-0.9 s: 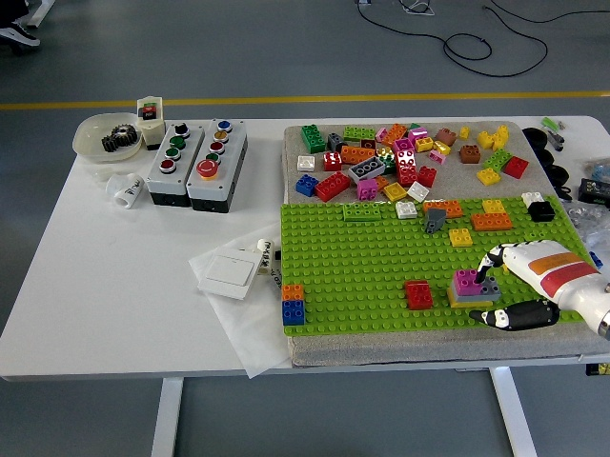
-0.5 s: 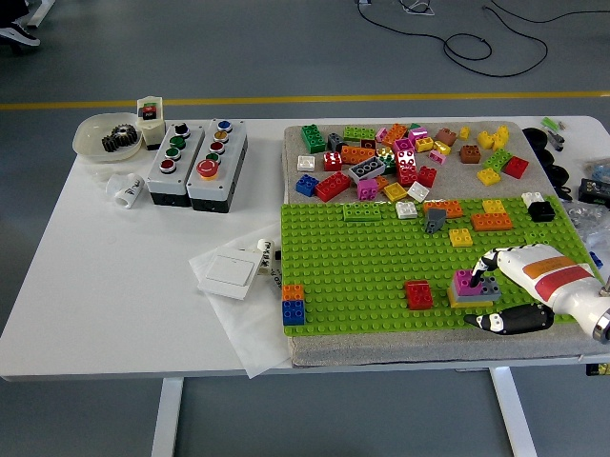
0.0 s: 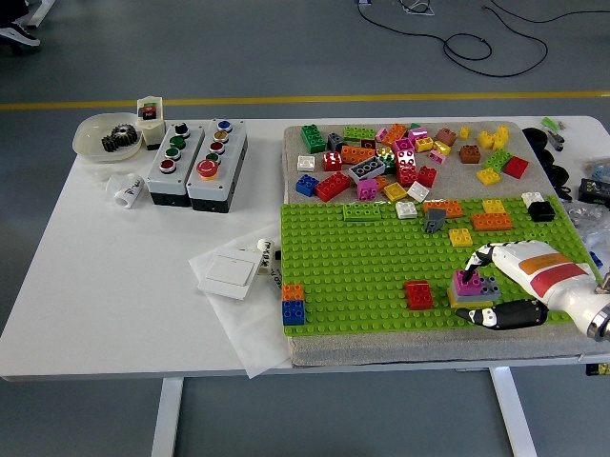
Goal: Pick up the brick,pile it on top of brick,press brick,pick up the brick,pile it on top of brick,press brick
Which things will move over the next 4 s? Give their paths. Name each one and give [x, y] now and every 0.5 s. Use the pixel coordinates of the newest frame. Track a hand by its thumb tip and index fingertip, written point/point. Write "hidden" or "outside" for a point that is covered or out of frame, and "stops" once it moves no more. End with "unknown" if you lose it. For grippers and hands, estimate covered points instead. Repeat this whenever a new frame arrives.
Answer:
white and black five-fingered robot hand: [457, 312]/[465, 280] [521, 204]/[530, 179] [572, 118]/[581, 99] outside [598, 156]/[603, 140] [597, 161]/[603, 146] [598, 166]/[603, 151] [594, 171]/[597, 156] [600, 166]/[604, 150]

